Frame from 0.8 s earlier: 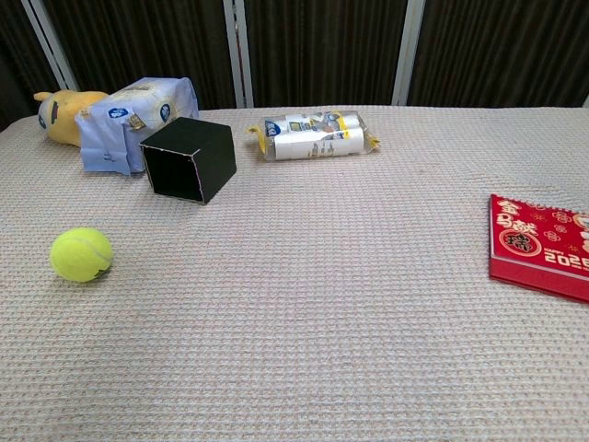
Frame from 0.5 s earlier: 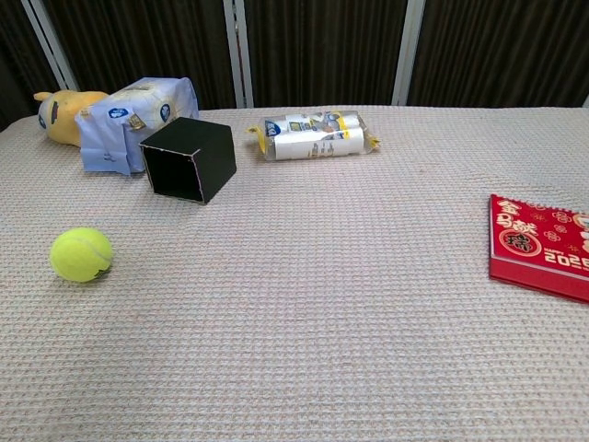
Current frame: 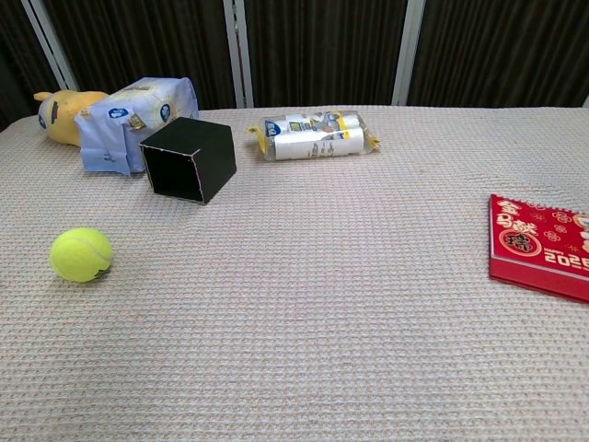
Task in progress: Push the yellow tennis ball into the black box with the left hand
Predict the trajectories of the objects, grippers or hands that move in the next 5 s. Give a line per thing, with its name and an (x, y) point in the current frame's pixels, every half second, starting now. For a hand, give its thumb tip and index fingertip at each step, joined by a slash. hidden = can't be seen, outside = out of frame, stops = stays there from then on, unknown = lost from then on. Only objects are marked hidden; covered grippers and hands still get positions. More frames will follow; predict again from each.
yellow tennis ball: (81, 254) (81, 254) (81, 254) (89, 244) (99, 233) (107, 220) (113, 209) (114, 207) (114, 207) (129, 202) (147, 196)
left robot hand: outside (0, 318)/(1, 319) (15, 310)/(17, 313) (44, 301)/(62, 294) (70, 291)/(98, 276) (84, 271)/(110, 258) (92, 255)/(117, 245) (81, 246)/(104, 238) (63, 243)/(80, 240) (81, 238)/(97, 236) (104, 229)/(121, 227)

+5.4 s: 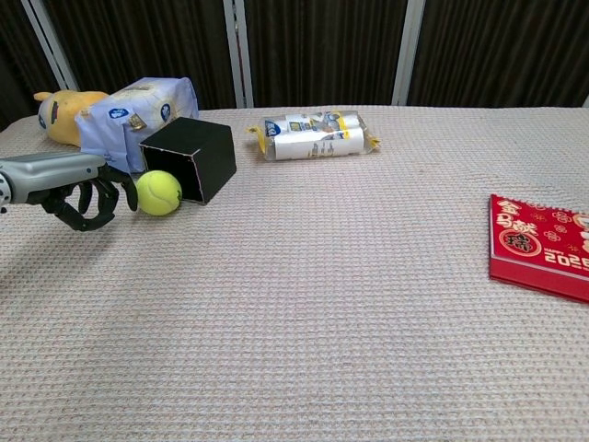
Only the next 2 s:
yellow tennis ball: (157, 192) (179, 187) (189, 180) (191, 175) (191, 174)
left robot hand: (114, 215)/(134, 210) (130, 219)/(157, 203) (131, 215)/(167, 183) (132, 214)/(170, 172) (127, 227)/(170, 171)

